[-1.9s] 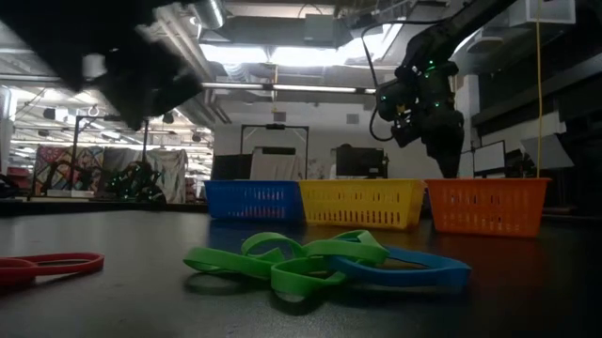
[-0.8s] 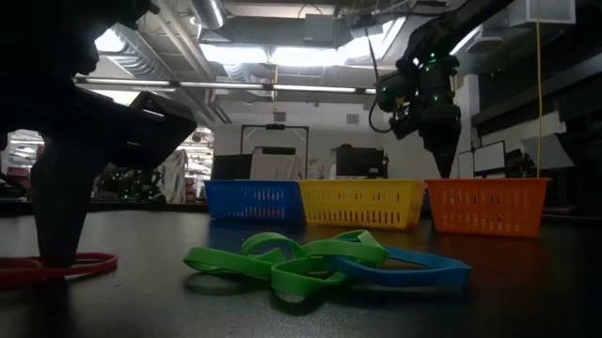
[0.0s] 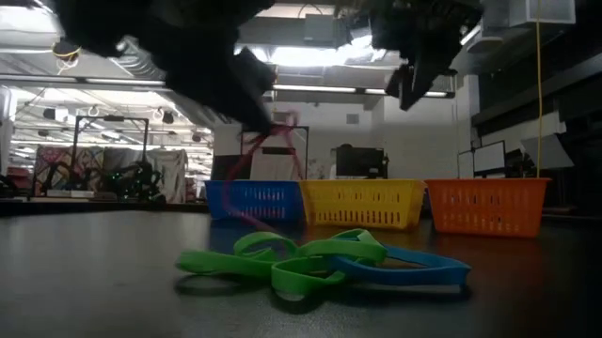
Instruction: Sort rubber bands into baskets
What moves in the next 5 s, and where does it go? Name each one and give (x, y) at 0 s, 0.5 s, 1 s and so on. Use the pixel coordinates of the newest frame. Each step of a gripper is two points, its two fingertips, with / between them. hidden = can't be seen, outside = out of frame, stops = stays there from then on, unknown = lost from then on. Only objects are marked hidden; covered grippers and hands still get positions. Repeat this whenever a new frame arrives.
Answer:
red rubber band: (263, 174) (336, 141) (349, 142) hidden hidden hidden hidden hidden hidden hidden hidden
robot's left gripper: (263, 133)/(262, 132) (344, 96)/(344, 96) (345, 102)/(345, 101) (347, 126)/(347, 126) (344, 127)/(349, 124) (302, 119)/(304, 108) (266, 95)/(256, 73) (236, 73)/(214, 40) (233, 77)/(210, 45) stops
robot's right gripper: (415, 93)/(404, 109) (416, 76)/(398, 89) (407, 46)/(385, 63) (392, 102)/(371, 114) (391, 119)/(368, 132) (371, 126)/(342, 141) (361, 116)/(317, 143) (349, 206)/(314, 205) (382, 232)/(332, 219) (367, 245)/(313, 227) (356, 240)/(324, 230)

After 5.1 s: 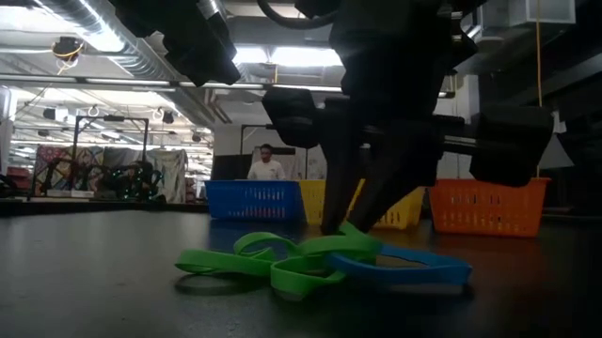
green rubber band: (341, 243) (331, 178) (364, 101) (416, 140) (436, 147) hidden hidden hidden hidden hidden hidden
robot's left gripper: (234, 77)/(211, 45) (234, 77)/(211, 45) (236, 74)/(212, 43) (237, 76)/(213, 45) (272, 63)/(260, 36) (307, 59)/(306, 35) outside (349, 131)/(352, 92) (389, 179)/(414, 129) (325, 186)/(331, 134) (247, 237)/(204, 204)
robot's right gripper: (348, 238)/(330, 232) (339, 168)/(338, 168) (373, 102)/(372, 102) (424, 132)/(423, 131) (441, 142)/(441, 142) (453, 143)/(451, 143) (441, 143)/(438, 143) (437, 143)/(434, 142) (425, 141)/(423, 141) stops

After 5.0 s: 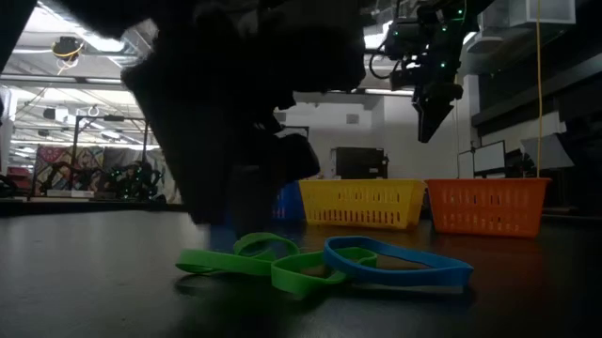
green rubber band: (239, 256) (241, 258) (244, 253) (359, 136) (415, 95) (446, 125) hidden hidden hidden hidden hidden
robot's left gripper: (247, 237)/(204, 204) (286, 249)/(261, 242) (262, 233)/(261, 232) (355, 100)/(355, 100) (411, 65)/(411, 65) (438, 111)/(438, 111) (448, 146)/(449, 146) (444, 149)/(458, 144) (391, 107)/(395, 101) (276, 80)/(270, 69) (262, 65)/(251, 52)
robot's right gripper: (424, 141)/(422, 140) (424, 141)/(422, 140) (424, 141)/(422, 140) (424, 141)/(422, 140) (428, 142)/(425, 141) (446, 141)/(442, 139) (436, 123)/(434, 122) (434, 122)/(432, 123) (423, 94)/(418, 105) (428, 59)/(411, 78) (430, 66)/(403, 85)

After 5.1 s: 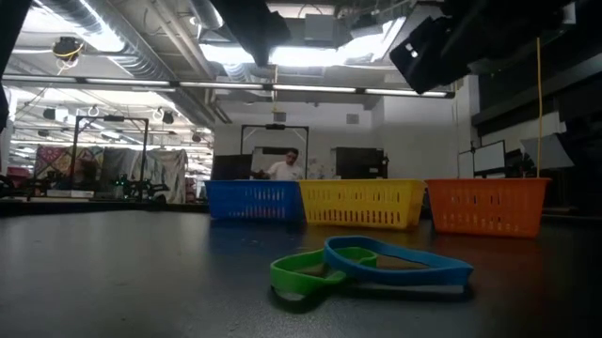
blue rubber band: (398, 262) (398, 262) (398, 262) (393, 257) (338, 198) (282, 138) hidden hidden hidden hidden hidden
robot's left gripper: (261, 63)/(250, 50) (256, 54)/(244, 38) (262, 51)/(250, 35) (260, 50)/(248, 34) (253, 45)/(240, 29) (187, 34)/(175, 20) (211, 28)/(200, 14) (256, 13)/outside (305, 40)/(297, 29) (307, 90)/(291, 74) (347, 133)/(327, 109)
robot's right gripper: (440, 64)/(410, 85) (425, 199)/(390, 201) (400, 249)/(365, 244) (369, 244)/(366, 244) (352, 194)/(352, 194) (288, 115)/(288, 115) (299, 117)/(299, 117) (309, 147)/(311, 147) (338, 147)/(341, 147) (347, 111)/(349, 114) (352, 109)/(352, 114)

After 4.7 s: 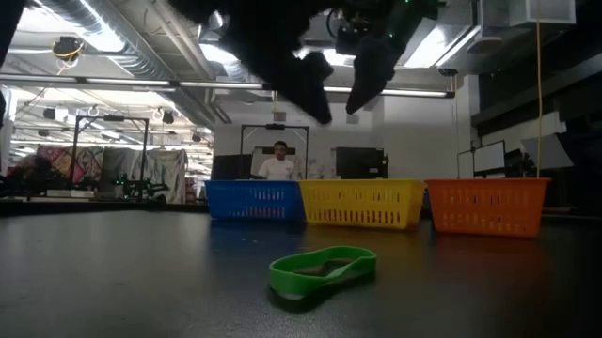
green rubber band: (323, 270) (323, 270) (325, 272) (329, 274) (341, 269) (368, 258) (375, 245) (381, 232) (443, 148) (448, 101) (452, 140)
robot's left gripper: (327, 112)/(306, 94) (343, 160)/(310, 143) (378, 264)/(309, 285) (345, 288)/(334, 291) (374, 254)/(370, 256) (397, 239)/(371, 256) (380, 246)/(368, 252) (397, 219)/(397, 220) (484, 73)/(484, 73) (444, 80)/(444, 80) (455, 128)/(458, 128)
robot's right gripper: (348, 109)/(349, 112) (353, 106)/(353, 112) (356, 105)/(355, 112) (380, 108)/(377, 117) (394, 102)/(387, 112) (399, 101)/(391, 112) (413, 102)/(404, 113) (444, 44)/(433, 57) outside/(458, 9) (457, 16)/(449, 32) (445, 26)/(436, 42)

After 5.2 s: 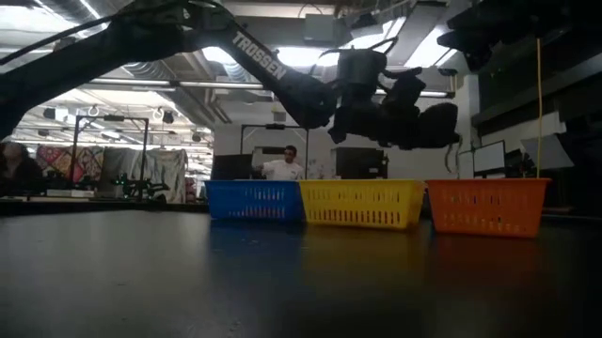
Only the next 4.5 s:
green rubber band: (453, 154) (455, 173) hidden hidden hidden hidden hidden hidden hidden hidden
robot's left gripper: (450, 133)/(459, 132) (437, 159)/(454, 151) (421, 139)/(436, 132) (336, 65)/(343, 58) (227, 41)/(224, 28) (169, 71)/(159, 58) (165, 81)/(154, 71) (159, 116)/(148, 106) stops
robot's right gripper: (447, 25)/(436, 41) (455, 13)/(444, 30) (463, 13)/(451, 31) (481, 37)/(469, 52) (492, 67)/(480, 82) (469, 93)/(462, 105) (468, 104)/(460, 114) (465, 126)/(459, 134) stops

